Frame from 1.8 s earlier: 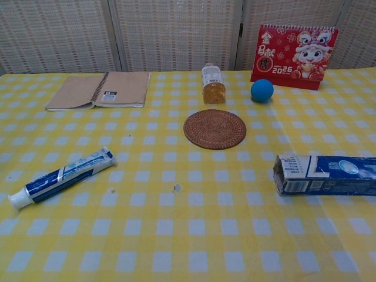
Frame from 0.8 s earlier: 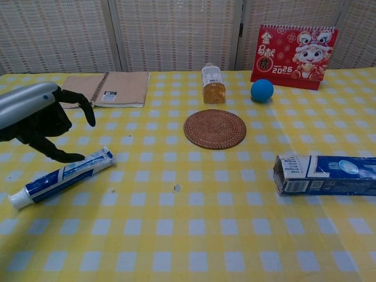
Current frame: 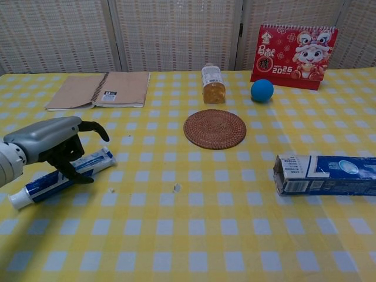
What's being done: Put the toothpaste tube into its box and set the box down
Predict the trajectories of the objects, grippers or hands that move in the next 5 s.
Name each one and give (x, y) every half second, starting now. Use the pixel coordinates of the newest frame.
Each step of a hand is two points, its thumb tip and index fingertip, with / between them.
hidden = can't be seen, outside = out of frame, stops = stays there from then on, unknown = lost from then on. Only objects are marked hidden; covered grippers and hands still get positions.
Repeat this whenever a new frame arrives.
blue and white toothpaste tube: (63, 178) (63, 178) (63, 178) (64, 180) (65, 181) (64, 179) (69, 172) (88, 148) (95, 128) (89, 120) (82, 117)
left robot hand: (93, 180)/(108, 141) (91, 182)/(104, 146) (87, 185)/(98, 150) (88, 190)/(99, 159) (88, 191)/(97, 164) (88, 184)/(92, 163) (93, 173)/(93, 155) (95, 147)/(87, 116) (91, 126)/(78, 85) (85, 114)/(70, 73) (79, 111)/(64, 70)
right robot hand: outside outside outside outside outside outside outside outside outside (371, 180)/(336, 137) (356, 188)/(327, 154)

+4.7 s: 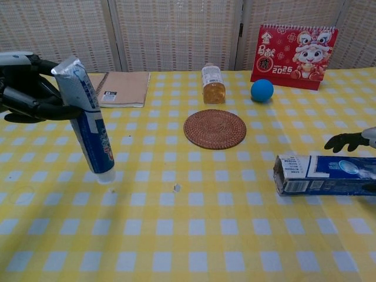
blue and white toothpaste tube: (85, 118) (81, 116) (75, 87) (82, 34) (110, 17) (133, 8) (145, 9) (153, 8) (157, 3) hidden hidden
blue toothpaste box: (336, 175) (336, 176) (327, 162) (300, 113) (252, 114) (212, 114) (189, 108) (183, 94) (186, 74) (188, 70) (205, 78)
left robot hand: (82, 112)/(66, 71) (78, 110)/(62, 70) (73, 78)/(57, 41) outside outside outside outside outside outside outside outside
right robot hand: (362, 187)/(325, 148) (352, 188)/(328, 157) (340, 176)/(321, 143) (313, 140)/(309, 101) (265, 141)/(263, 105) (224, 141)/(225, 106) (201, 138)/(204, 102) (194, 125)/(199, 90) (196, 108)/(204, 72) (199, 105)/(208, 67) (219, 110)/(225, 72)

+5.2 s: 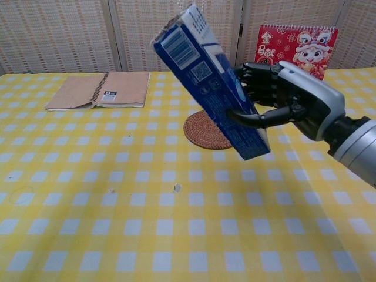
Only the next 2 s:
blue toothpaste box: (211, 81) (278, 129) (292, 163) (289, 170) (288, 172)
left robot hand: outside (42, 61)/(59, 0) (27, 105)/(52, 33) (10, 114)/(36, 42) outside
right robot hand: (227, 113)/(231, 73) (292, 150)/(284, 110) (301, 175)/(281, 141) (320, 157)/(297, 103) outside

